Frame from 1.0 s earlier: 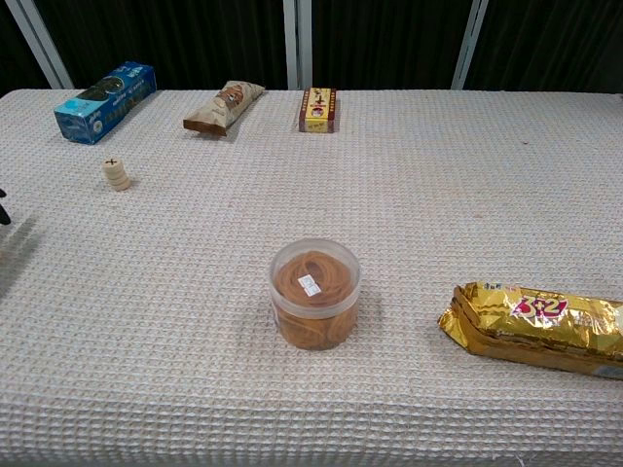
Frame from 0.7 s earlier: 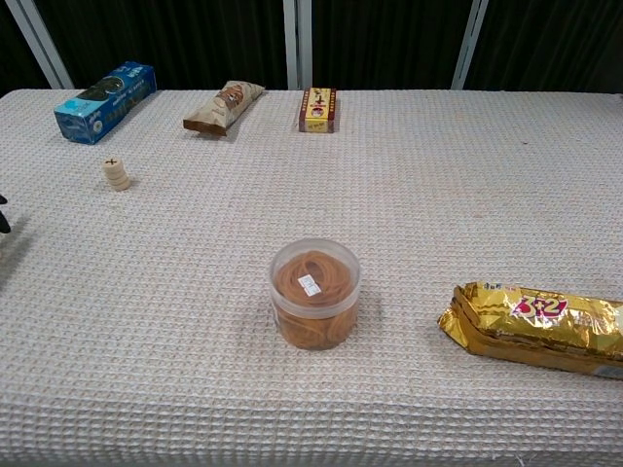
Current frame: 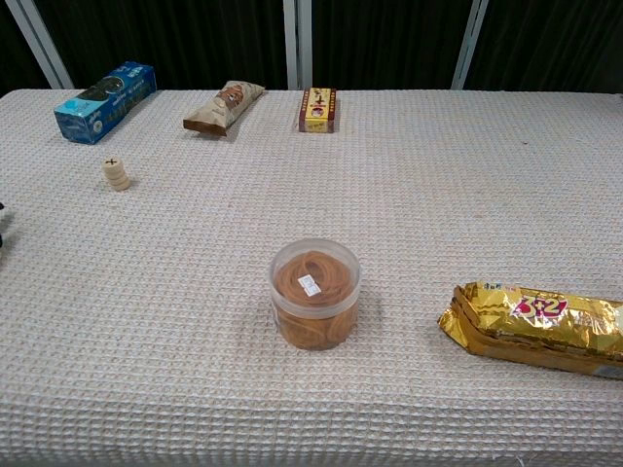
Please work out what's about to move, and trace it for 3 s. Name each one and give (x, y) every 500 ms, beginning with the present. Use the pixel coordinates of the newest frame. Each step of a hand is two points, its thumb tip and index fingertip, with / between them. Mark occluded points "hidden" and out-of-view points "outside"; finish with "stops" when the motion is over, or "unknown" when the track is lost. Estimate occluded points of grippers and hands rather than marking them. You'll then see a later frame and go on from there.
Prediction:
round wooden chess piece with red character: hidden hidden (82, 138) (105, 152) (108, 157) stops
left robot hand: (0, 263)/(0, 244) (0, 213)/(0, 195) (76, 147)/(88, 129) (101, 160)/(111, 144) (104, 164)/(114, 149) (103, 161)/(116, 150) (62, 136)/(77, 114)

